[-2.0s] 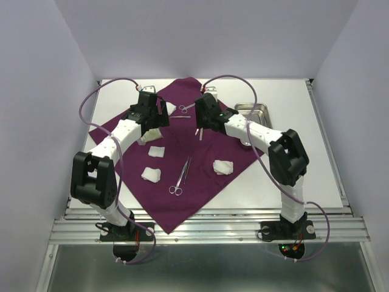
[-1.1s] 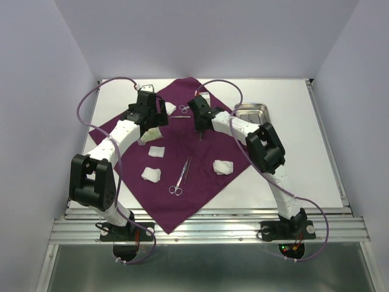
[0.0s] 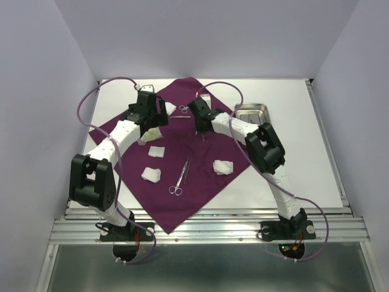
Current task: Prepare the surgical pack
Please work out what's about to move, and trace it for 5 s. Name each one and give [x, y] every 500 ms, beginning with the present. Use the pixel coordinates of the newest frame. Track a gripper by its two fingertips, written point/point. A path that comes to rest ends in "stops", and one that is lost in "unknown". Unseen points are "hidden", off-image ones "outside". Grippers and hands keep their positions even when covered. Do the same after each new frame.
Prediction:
flat steel scalpel handle: [202, 131] [212, 130] [247, 120] [248, 131] [248, 131] hidden hidden hidden hidden [248, 131] [248, 131]
slim pointed scalpel: [199, 126] [199, 126] [199, 126] [199, 126] [199, 126] [199, 126] [198, 126] [200, 125] [222, 120] [248, 119] [244, 129]
right gripper: [201, 131]/[204, 131] [210, 130]/[214, 130] [245, 120]/[249, 120] [244, 129]/[249, 130] [233, 123]/[240, 124] [202, 123]/[209, 123] [199, 125]/[204, 126] [198, 126]/[202, 126] [221, 120]/[224, 121] [246, 119]/[250, 119] [241, 126]/[247, 127]

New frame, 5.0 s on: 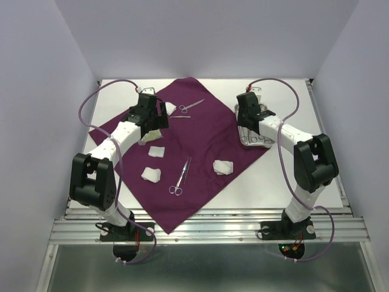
long steel tweezers: [187, 170] [187, 170] [187, 170] [188, 171] [199, 161] [222, 136] [243, 125] [246, 127] stops
left gripper: [159, 128]/[168, 127] [157, 126]/[165, 125] [156, 126]/[164, 124] [156, 126]/[164, 124] [156, 126]/[164, 124] [157, 125]/[165, 123] [159, 124]/[167, 122] [163, 123]/[172, 121] [175, 117]/[184, 117] [194, 107]/[201, 110] [191, 109]/[198, 111]
right gripper: [241, 126]/[247, 127] [193, 156]/[200, 157] [184, 172]/[190, 171] [186, 172]/[190, 171] [198, 162]/[201, 162] [221, 138]/[224, 138] [240, 125]/[244, 126] [241, 125]/[247, 127] stops

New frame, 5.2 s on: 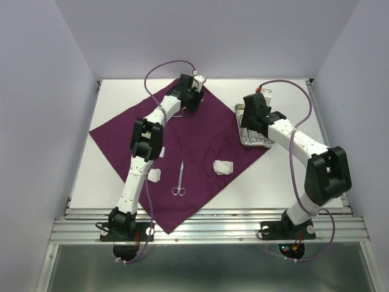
small steel scissors: [191, 106] [192, 106] [191, 106] [191, 106] [191, 106] [193, 106] [193, 107] [193, 112] [195, 117] [202, 133] [209, 141]
left gripper: [190, 109]/[196, 111] [189, 109]/[194, 110] [189, 110]/[194, 111] [191, 100]/[198, 101] [188, 106]/[194, 108] [192, 108]/[196, 109] [192, 109]/[196, 110] [192, 113]/[195, 113] [193, 118]/[197, 118] [201, 133]/[205, 133] [195, 127]/[202, 124]
right gripper: [242, 127]/[249, 129] [241, 127]/[249, 129] [241, 127]/[249, 129] [241, 127]/[249, 129] [241, 127]/[249, 129] [241, 127]/[248, 129] [241, 127]/[248, 129] [241, 127]/[248, 129] [240, 128]/[248, 129] [239, 129]/[247, 131] [230, 132]/[238, 134]

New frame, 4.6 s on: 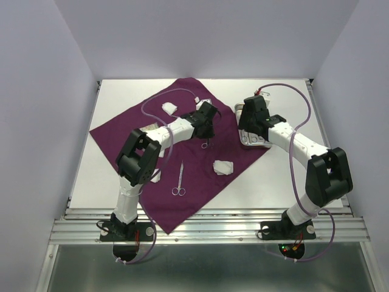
small steel scissors: [207, 137] [209, 142] [209, 142] [212, 138] [218, 130] [225, 122] [250, 125] [260, 128] stops
large steel scissors: [180, 180] [180, 180] [180, 180] [180, 180] [180, 180] [180, 180] [180, 180] [180, 179] [181, 177] [181, 174] [182, 172]
left gripper: [205, 137]/[209, 137] [191, 123]/[200, 120] [174, 124]/[182, 120] [164, 124]/[172, 121] [164, 125]/[172, 121] [165, 125]/[173, 122] [165, 125]/[173, 122] [167, 129]/[175, 125] [170, 134]/[177, 131] [172, 139]/[179, 137] [175, 144]/[181, 143]
right gripper: [239, 129]/[247, 131] [227, 133]/[235, 135] [213, 140]/[220, 141] [209, 140]/[214, 140] [216, 132]/[221, 133] [223, 124]/[227, 125] [248, 126]/[252, 127] [256, 127]/[261, 128] [255, 126]/[260, 127] [254, 124]/[260, 126] [253, 123]/[259, 125]

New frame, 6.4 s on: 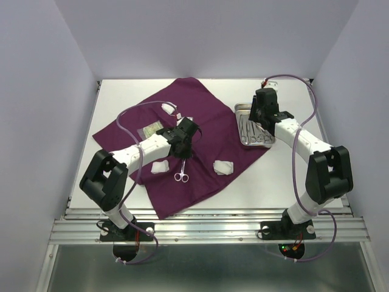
large steel scissors: [183, 167] [179, 174] [179, 174] [178, 172] [194, 150] [207, 139] [208, 140] [209, 139] [210, 138] [232, 127] [251, 120]
thick white gauze pad: [160, 167] [153, 172] stops
left gripper: [182, 158]/[186, 158] [178, 161]/[184, 161] [179, 165]/[183, 165] [177, 161]/[182, 161] [193, 139]/[197, 139] [196, 125]/[202, 124] [177, 119]/[185, 116] [168, 119]/[176, 116] stops
right gripper: [250, 120]/[258, 122] [250, 120]/[258, 122] [250, 120]/[258, 122] [250, 120]/[258, 122] [250, 122]/[258, 124] [239, 129]/[246, 130] [213, 139]/[221, 139] [206, 140]/[211, 140] [208, 139]/[211, 139] [230, 128]/[233, 128] [248, 121]/[252, 122]

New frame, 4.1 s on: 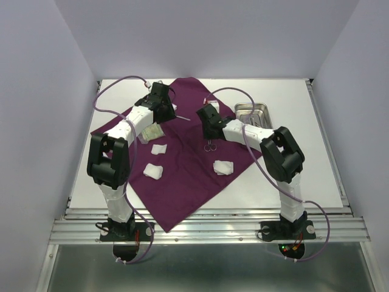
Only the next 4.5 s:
large steel scissors: [210, 137] [237, 124] [251, 121] [251, 128] stops
short thin steel forceps: [181, 118] [181, 118] [181, 118] [181, 118] [181, 118] [181, 118] [181, 118] [179, 118] [186, 122] [199, 134]
left gripper: [168, 120]/[176, 117] [168, 121]/[176, 118] [171, 120]/[178, 117] [175, 118]/[182, 115] [178, 110]/[186, 107] [177, 115]/[185, 112] [178, 119]/[184, 117] [178, 119]/[182, 118] [185, 123]/[189, 123] [198, 135]/[202, 134]
right gripper: [208, 139]/[211, 139] [235, 125]/[239, 126] [248, 122]/[252, 123] [247, 128]/[252, 129] [245, 125]/[252, 127] [244, 125]/[251, 127] [243, 126]/[250, 128] stops

